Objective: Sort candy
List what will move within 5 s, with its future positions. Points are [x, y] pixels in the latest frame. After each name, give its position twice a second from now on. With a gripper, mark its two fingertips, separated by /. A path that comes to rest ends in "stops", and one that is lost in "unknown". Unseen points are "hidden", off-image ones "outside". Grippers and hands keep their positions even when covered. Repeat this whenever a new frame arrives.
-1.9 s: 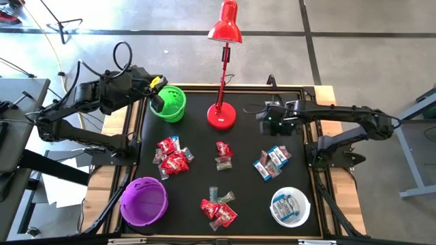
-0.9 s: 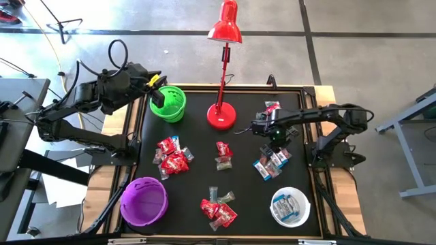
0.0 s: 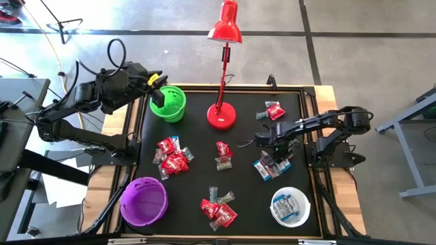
blue and white candy packet: [279, 164] [277, 164] [276, 164] [276, 163] [277, 163] [275, 161] [274, 160] [272, 158] [271, 157] [270, 157] [269, 154]

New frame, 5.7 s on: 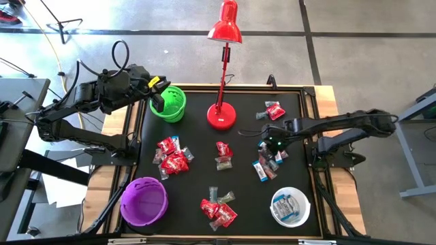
blue and white candy packet: [266, 150] [264, 151] [262, 152] [262, 153] [261, 155] [267, 169] [283, 203] [285, 207] stops
right gripper: [264, 148]/[271, 152] [261, 150]/[268, 153] [258, 151]/[264, 154] [258, 152]/[264, 155] [259, 154]/[263, 157] [266, 168]/[270, 171] [283, 203]/[287, 206] [281, 202]/[289, 206] [277, 199]/[287, 202] [275, 179]/[284, 181] [274, 157]/[283, 160]

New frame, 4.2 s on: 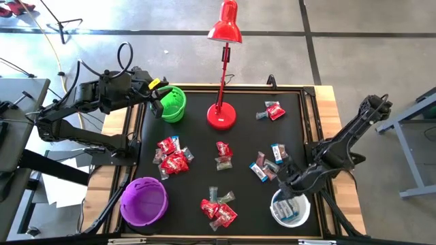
blue and white candy packet: [277, 153] [277, 153] [277, 153] [277, 153] [277, 153] [276, 154] [276, 154] [275, 154] [271, 152] [267, 150] [263, 153]
right gripper: [275, 197]/[285, 199] [274, 167]/[283, 170] [275, 152]/[284, 156] [269, 154]/[281, 156] [267, 159]/[280, 159] [268, 158]/[279, 158] [269, 158]/[278, 158] [270, 158]/[277, 157] [267, 155]/[273, 155] [264, 152]/[269, 152] [261, 153]/[266, 154]

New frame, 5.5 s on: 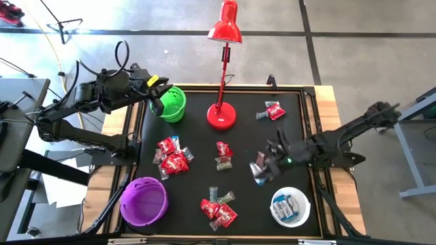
blue and white candy packet: [258, 174] [287, 201] [289, 210] stops
right gripper: [258, 175]/[262, 176] [285, 201]/[290, 201] [288, 207]/[297, 206] [281, 206]/[291, 205] [272, 193]/[283, 192] [264, 177]/[275, 177] [257, 170]/[268, 168] [255, 174]/[265, 170] [255, 175]/[264, 171] [257, 175]/[263, 171] [261, 178]/[266, 176]

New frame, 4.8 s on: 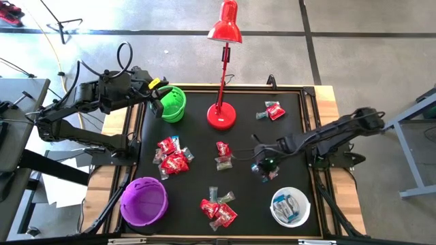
blue and white candy packet: [260, 172] [269, 183] [280, 195] [284, 206] stops
left gripper: [168, 82]/[172, 88] [168, 83]/[172, 89] [168, 83]/[172, 89] [168, 83]/[172, 89] [169, 86]/[173, 92] [173, 91]/[176, 98] [180, 83]/[183, 90] [185, 77]/[189, 83] [185, 75]/[189, 81] stops
right gripper: [258, 174]/[262, 171] [267, 184]/[271, 182] [279, 196]/[283, 194] [283, 207]/[287, 205] [281, 211]/[290, 208] [278, 208]/[288, 205] [275, 179]/[284, 178] [277, 160]/[285, 159] [278, 154]/[286, 156] [277, 152]/[285, 156] [276, 153]/[282, 156]

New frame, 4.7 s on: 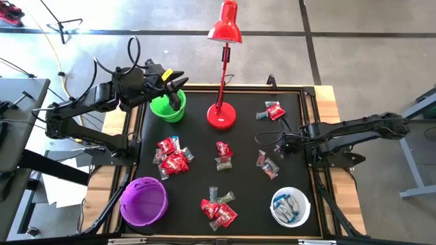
pink candy in clear wrapper: [280, 151] [277, 154] [274, 155] [271, 154] [258, 109] [241, 87] [230, 81] [227, 81] stops
left gripper: [184, 72]/[189, 78] [184, 72]/[189, 78] [184, 72]/[189, 78] [184, 72]/[189, 78] [185, 73]/[189, 79] [203, 76]/[208, 83] [218, 79]/[221, 86] [224, 80]/[226, 86] stops
right gripper: [277, 151]/[284, 156] [275, 154]/[281, 157] [272, 155]/[277, 157] [270, 153]/[274, 155] [257, 110]/[260, 112] [242, 88]/[243, 90] [231, 83]/[232, 86] [227, 83]/[227, 86] stops

